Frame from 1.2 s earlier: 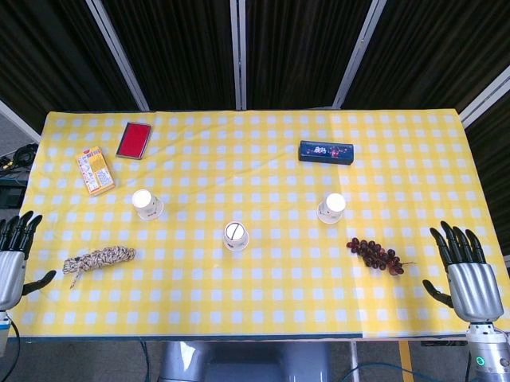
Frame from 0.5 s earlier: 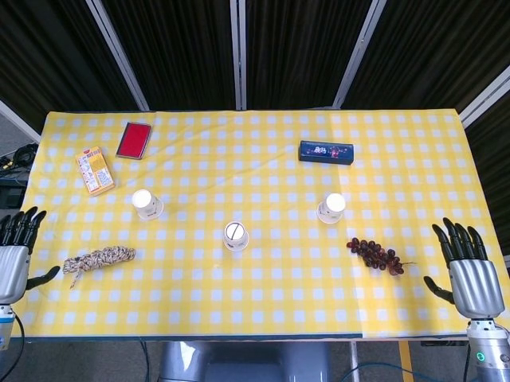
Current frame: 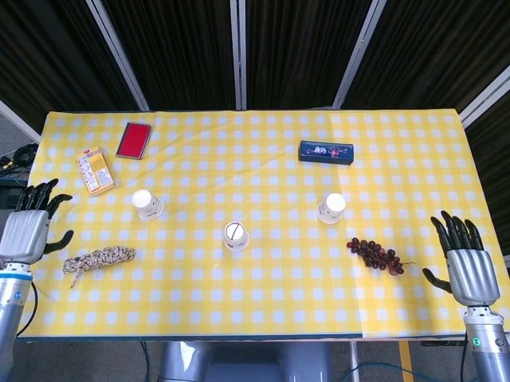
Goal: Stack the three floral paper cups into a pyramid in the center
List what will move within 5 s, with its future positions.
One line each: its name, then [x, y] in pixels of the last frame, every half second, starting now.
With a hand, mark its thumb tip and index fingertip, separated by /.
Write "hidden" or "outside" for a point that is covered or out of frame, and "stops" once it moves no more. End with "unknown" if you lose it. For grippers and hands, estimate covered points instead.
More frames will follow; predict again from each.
white floral paper cup: [147, 205] [147, 205] [147, 205] [148, 205] [158, 205] [189, 217] [212, 232] [223, 244] stops
white floral paper cup with black line: [236, 236] [236, 236] [236, 236] [236, 236] [236, 236] [236, 236] [242, 239] [251, 243] stops
left robot hand: [72, 232]/[71, 197] [103, 208]/[107, 177] [125, 205]/[131, 176] [137, 210]/[143, 184] [149, 211]/[156, 189] [179, 224]/[189, 202] [202, 238]/[214, 217] [214, 249]/[226, 228] [187, 240]/[202, 195] [127, 230]/[128, 180] [99, 238]/[96, 189]
right robot hand: [424, 270]/[433, 218] [426, 268]/[435, 216] [430, 266]/[440, 215] [431, 266]/[442, 214] [431, 266]/[444, 214] [434, 265]/[448, 213] [437, 265]/[453, 213] [440, 266]/[457, 213] [437, 262]/[452, 211] [411, 244]/[417, 200] [366, 221]/[364, 187]

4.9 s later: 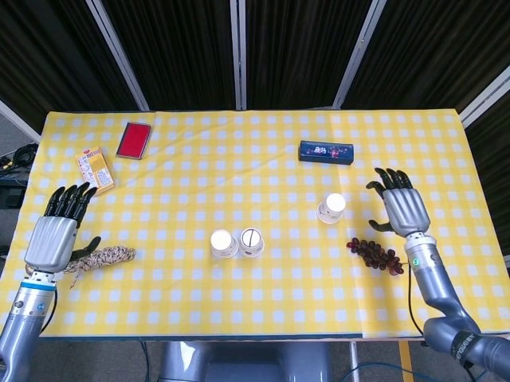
white floral paper cup: [331, 208] [331, 208] [331, 208] [326, 206] [292, 213] [253, 225] [241, 232] [240, 235] [237, 239] [232, 238] [232, 238]
right robot hand: [370, 221]/[367, 187] [352, 219]/[350, 187] [339, 215]/[336, 188] [332, 211]/[328, 189] [302, 220]/[293, 197] [263, 234]/[252, 208] [251, 239]/[240, 215] [249, 242]/[237, 219] [246, 247]/[234, 221] [265, 240]/[252, 206] [344, 226]/[339, 183]

